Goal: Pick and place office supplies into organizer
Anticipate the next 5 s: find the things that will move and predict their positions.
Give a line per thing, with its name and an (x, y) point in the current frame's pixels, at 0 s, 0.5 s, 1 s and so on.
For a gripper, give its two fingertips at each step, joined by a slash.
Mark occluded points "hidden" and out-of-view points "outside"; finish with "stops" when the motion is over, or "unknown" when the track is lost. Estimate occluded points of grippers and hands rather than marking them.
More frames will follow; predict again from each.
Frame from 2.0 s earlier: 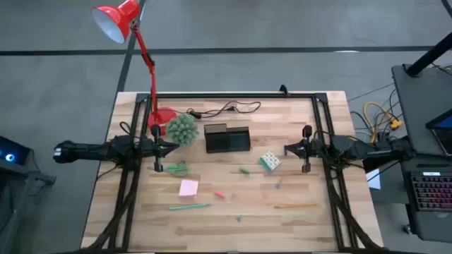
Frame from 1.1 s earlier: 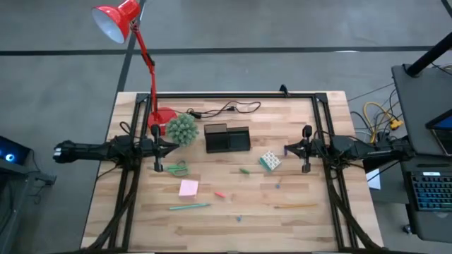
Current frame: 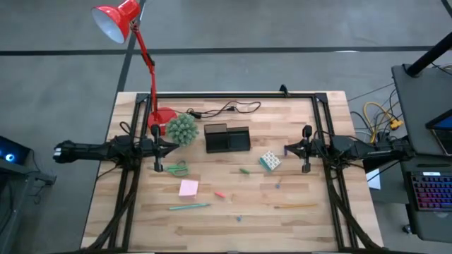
robot's left gripper: (178, 146)/(178, 146) (178, 146)/(178, 146) (178, 146)/(178, 146) (178, 146)/(178, 146) (178, 146)/(178, 146) (176, 142)/(176, 142) (172, 132)/(174, 138) (170, 127)/(172, 134) stops
robot's right gripper: (284, 147)/(284, 147) (284, 147)/(284, 147) (284, 147)/(284, 147) (284, 147)/(284, 147) (284, 147)/(284, 147) (289, 140)/(289, 140) (289, 126)/(291, 122) (283, 119)/(287, 116) (266, 139)/(270, 135) (267, 153)/(271, 149) (267, 164)/(271, 159)

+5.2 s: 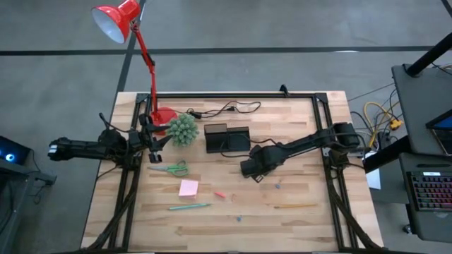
small patterned white and teal box: hidden hidden hidden hidden hidden hidden hidden hidden (246, 147) (240, 142) (239, 138)
robot's right gripper: (266, 165)/(271, 159) (263, 163)/(268, 158) (263, 164)/(268, 159) (264, 164)/(268, 158) (266, 162)/(268, 160) (267, 161)/(267, 161) (266, 160)/(266, 160) (260, 160)/(260, 160) (249, 151)/(249, 151) (240, 144)/(240, 144) (240, 140)/(240, 140)

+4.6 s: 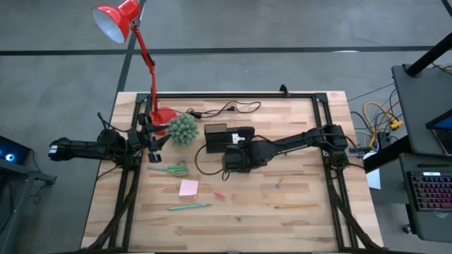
robot's right gripper: (241, 143)/(241, 143) (240, 139)/(240, 139) (239, 138)/(239, 138) (238, 137)/(238, 137) (238, 138)/(238, 138) (237, 138)/(237, 138) (237, 140)/(237, 140) (237, 141)/(237, 141) (237, 143)/(237, 139) (231, 140)/(232, 135) (234, 138)/(236, 135)

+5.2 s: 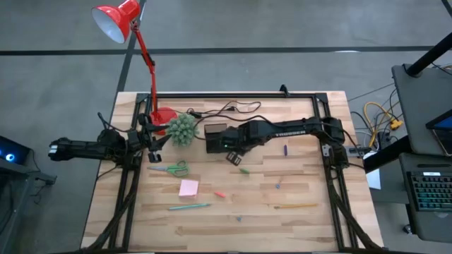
robot's right gripper: (240, 147)/(241, 144) (258, 143)/(261, 139) (272, 143)/(276, 140) (286, 145)/(291, 144) (284, 147)/(288, 146) (282, 148)/(287, 147) (283, 146)/(288, 145) (284, 148)/(289, 147) (285, 148)/(288, 147) (286, 148)/(286, 148) (282, 149)/(283, 149)

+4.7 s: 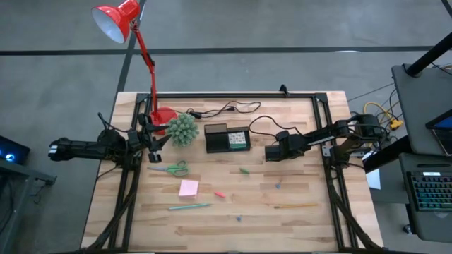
robot's right gripper: (286, 148)/(286, 148) (279, 151)/(279, 151) (263, 154)/(264, 153) (248, 154)/(249, 154) (238, 153)/(239, 153) (228, 154)/(228, 153) (217, 153)/(217, 152) (214, 149)/(214, 149) (215, 144)/(215, 143) stops

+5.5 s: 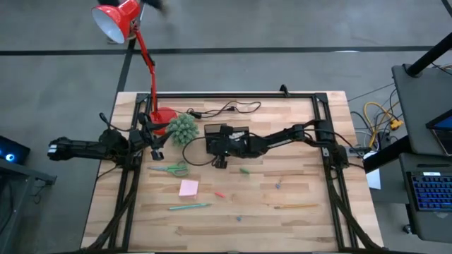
robot's right gripper: (212, 145)/(212, 144) (212, 145)/(212, 144) (212, 144)/(213, 142) (212, 146)/(213, 141) (212, 147)/(213, 140) (211, 146)/(213, 139) (210, 146)/(212, 138) (210, 145)/(213, 138) (210, 145)/(213, 138) (208, 149)/(210, 142) (225, 159)/(227, 153)

